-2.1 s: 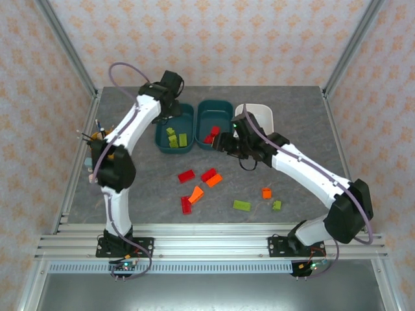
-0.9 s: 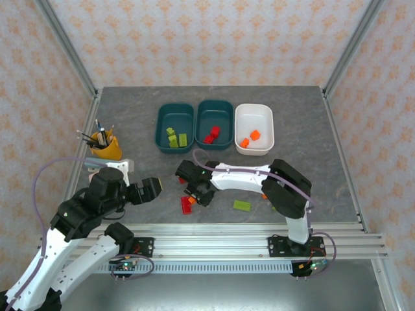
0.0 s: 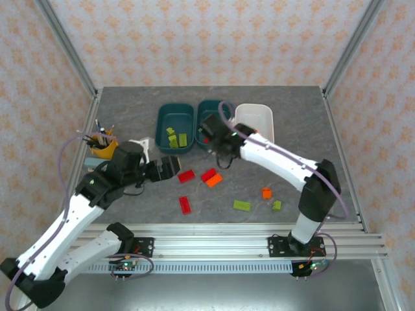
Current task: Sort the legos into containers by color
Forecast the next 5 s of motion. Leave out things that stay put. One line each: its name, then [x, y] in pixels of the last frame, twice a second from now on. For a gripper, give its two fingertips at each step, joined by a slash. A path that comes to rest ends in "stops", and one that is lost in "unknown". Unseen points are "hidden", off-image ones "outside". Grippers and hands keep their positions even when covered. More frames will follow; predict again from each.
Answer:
red lego brick: [185, 205] [185, 205] [185, 205] [185, 205] [185, 205] [185, 205] [185, 205] [186, 195] [200, 152] [220, 135] [223, 137]
robot's left gripper: [158, 168]/[178, 164] [188, 145]/[208, 140] [191, 138]/[211, 132] [180, 143]/[202, 137] [168, 166]/[189, 161] [172, 203]/[190, 199] [179, 208]/[190, 205] [180, 201]/[188, 199] [199, 147]/[207, 145] [218, 136]/[225, 135] [214, 138]/[226, 138]
robot's right gripper: [216, 148]/[220, 151] [246, 123]/[250, 126] [244, 127]/[250, 130] [244, 111]/[254, 115] [227, 137]/[239, 139] [216, 186]/[230, 180] [216, 186]/[229, 180] [220, 173]/[233, 169] [241, 125]/[256, 130] [248, 120]/[260, 129] [247, 120]/[258, 130]

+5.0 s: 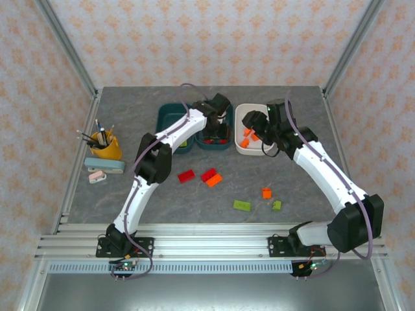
small orange lego brick: [267, 193] [267, 193] [267, 193] [267, 193] [265, 193] [265, 180] hidden [255, 117] [255, 120] stops
robot's left gripper: [214, 139]/[226, 139] [203, 126]/[219, 125] [180, 159]/[197, 158] [188, 180]/[204, 180] [195, 177]/[211, 177] [196, 172]/[213, 171] [196, 147]/[213, 142] [196, 148]/[213, 144] [218, 169]/[235, 175] [237, 196]/[248, 214] [241, 196]/[245, 213]
robot's right gripper: [247, 120]/[258, 130] [246, 129]/[259, 136] [236, 160]/[251, 163] [259, 191]/[277, 195] [260, 194]/[271, 196] [257, 159]/[264, 161] [257, 117]/[262, 120] [252, 116]/[260, 120] [254, 110]/[266, 115] [275, 150]/[288, 159] [283, 171]/[297, 181]

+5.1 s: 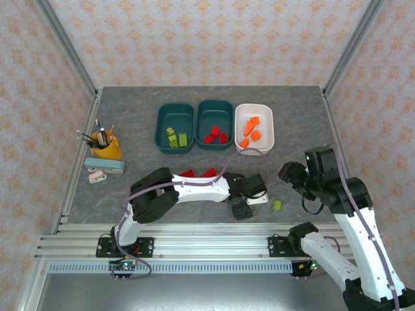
red lego brick: [186, 176] [186, 176] [186, 176] [186, 176] [186, 176] [186, 176] [186, 176] [186, 176] [185, 175] [185, 162] hidden
robot's left gripper: [241, 197]/[245, 213] [244, 203]/[245, 210] [230, 172]/[234, 177] [185, 126]/[191, 128] [178, 119]/[184, 119] [170, 122]/[184, 121] [133, 139]/[152, 130] [116, 173]/[135, 161] [119, 175]/[137, 163] [136, 159]/[155, 150] [159, 139]/[178, 132]
robot's right gripper: [283, 172]/[297, 182] [283, 172]/[297, 183] [268, 158]/[280, 167] [227, 136]/[237, 142] [207, 128]/[218, 133] [196, 145]/[210, 145] [178, 173]/[199, 164] [175, 181]/[195, 172] [179, 178]/[192, 172] [193, 131]/[207, 129] [204, 115]/[217, 116]

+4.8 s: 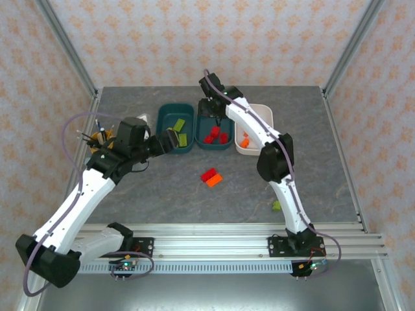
small green lego brick: [277, 205] [277, 205] [277, 205] [277, 205] [277, 205] hidden hidden hidden [293, 205] hidden hidden
robot's left gripper: [155, 144]/[174, 137] [163, 138]/[182, 132] [168, 139]/[188, 135] [204, 157]/[224, 160] [249, 187]/[267, 193] [274, 202]/[291, 207] [274, 204]/[287, 209] [274, 202]/[289, 207] [269, 194]/[280, 198] [273, 194]/[291, 202] [282, 195]/[301, 205]
robot's right gripper: [203, 112]/[216, 113] [204, 120]/[219, 122] [205, 109]/[221, 112] [244, 128]/[259, 133] [285, 166]/[298, 176] [298, 184]/[312, 195] [299, 187]/[312, 199] [297, 187]/[311, 199] [294, 183]/[308, 195] [290, 174]/[305, 187] [287, 170]/[301, 183]

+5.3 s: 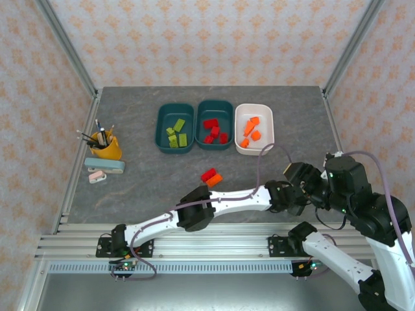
robot's left gripper: [283, 197]/[297, 204] [282, 197]/[289, 201] [245, 175]/[252, 177] [191, 135]/[199, 133] [166, 114]/[172, 111] [168, 116]/[174, 114] [165, 120]/[176, 116] [163, 116]/[179, 109] [149, 154]/[164, 146] [147, 158]/[162, 150] [147, 158]/[162, 150]
robot's right gripper: [287, 170]/[301, 183] [287, 169]/[301, 182] [279, 158]/[293, 171] [240, 143]/[256, 152] [198, 118]/[213, 126] [196, 113]/[211, 121] [205, 133]/[222, 139] [207, 179]/[228, 171] [209, 188]/[228, 177] [208, 187]/[225, 176] [207, 185]/[220, 178]

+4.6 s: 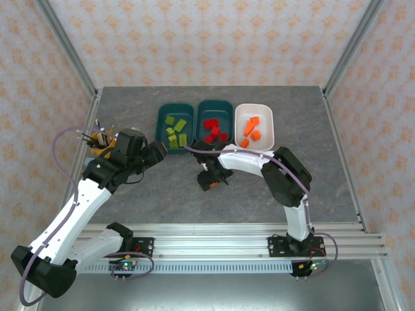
long orange lego brick: [215, 181] [219, 180] [222, 179] [241, 158] [258, 138] [256, 141] [258, 145] hidden [258, 146] hidden hidden
red lego brick: hidden hidden [208, 174] [208, 174] [208, 174] [208, 174] [208, 174] [208, 174] [208, 174] [207, 169] [213, 144]
robot's left gripper: [147, 158]/[162, 150] [147, 158]/[162, 150] [163, 160]/[178, 154] [178, 150]/[193, 145] [184, 147]/[199, 143] [185, 148]/[200, 144] [180, 150]/[196, 146] [160, 175]/[176, 171] [153, 187]/[168, 183] [150, 188]/[167, 182] [158, 158]/[178, 146]
robot's right gripper: [207, 186]/[222, 177] [208, 185]/[219, 178] [215, 181]/[227, 176] [244, 135]/[257, 137] [252, 136]/[265, 139] [250, 138]/[265, 144] [241, 121]/[259, 127] [210, 161]/[225, 168] [205, 171]/[216, 179] [207, 164]/[210, 166] [218, 117]/[222, 118]

